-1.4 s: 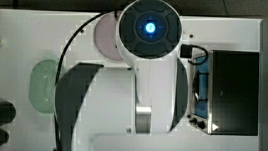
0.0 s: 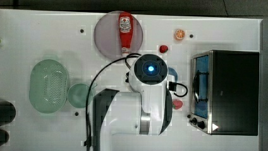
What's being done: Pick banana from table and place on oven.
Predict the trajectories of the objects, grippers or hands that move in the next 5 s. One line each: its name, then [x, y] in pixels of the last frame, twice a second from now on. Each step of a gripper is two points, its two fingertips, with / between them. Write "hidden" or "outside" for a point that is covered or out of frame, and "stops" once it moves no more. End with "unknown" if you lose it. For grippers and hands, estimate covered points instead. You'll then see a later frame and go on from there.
peeled yellow banana: hidden hidden hidden hidden hidden hidden hidden [191, 63] [218, 75] [233, 86] [231, 87]
gripper: [148, 101]/[135, 83] [148, 100]/[137, 85] [147, 98]/[137, 84] [139, 100]/[130, 90] [136, 92]/[132, 87] [139, 92]/[135, 86] [143, 85]/[138, 78] [178, 84]/[172, 75] [230, 92]/[224, 85] [245, 104]/[238, 98] [252, 100]/[236, 87]

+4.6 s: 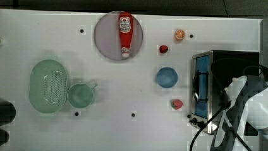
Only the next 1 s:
gripper: [245, 104]/[237, 97] [253, 98]/[235, 85] [258, 97]/[235, 82]

